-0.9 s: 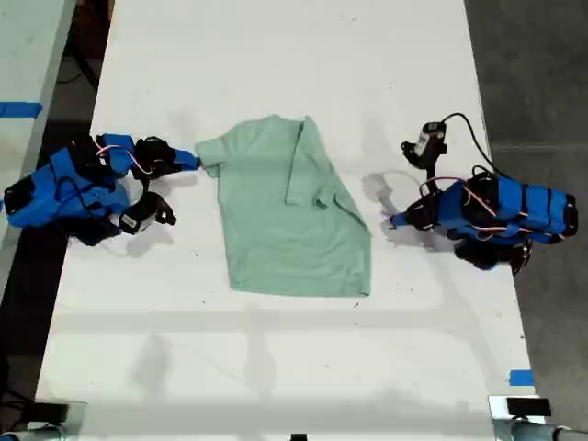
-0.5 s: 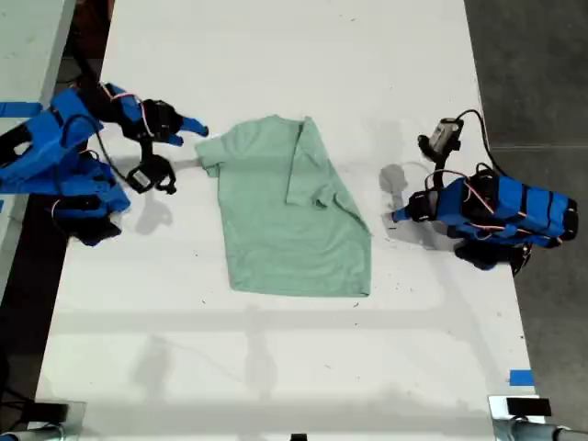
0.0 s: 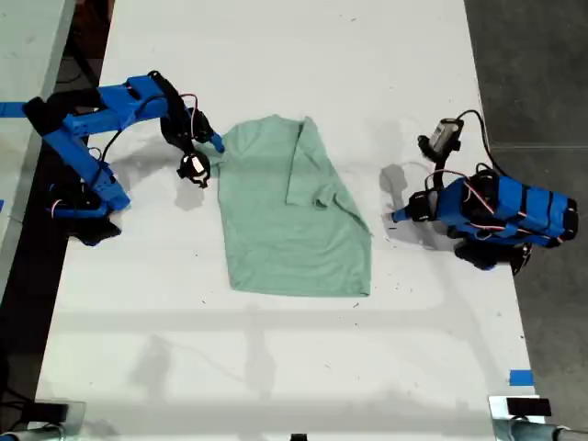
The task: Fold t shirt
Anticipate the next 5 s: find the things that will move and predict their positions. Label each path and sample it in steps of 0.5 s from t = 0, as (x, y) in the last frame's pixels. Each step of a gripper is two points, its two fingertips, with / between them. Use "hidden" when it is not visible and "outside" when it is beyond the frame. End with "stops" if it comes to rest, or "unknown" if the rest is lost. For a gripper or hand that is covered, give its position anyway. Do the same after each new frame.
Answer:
green t-shirt: (287, 213) (283, 211) (271, 213) (276, 216) stops
robot's left gripper: (207, 143)/(224, 140) (205, 155)/(206, 155) (212, 123)/(212, 123) (264, 177)/(280, 180) (246, 144)/(257, 142) (201, 201)/(201, 201) (204, 194)/(204, 194) stops

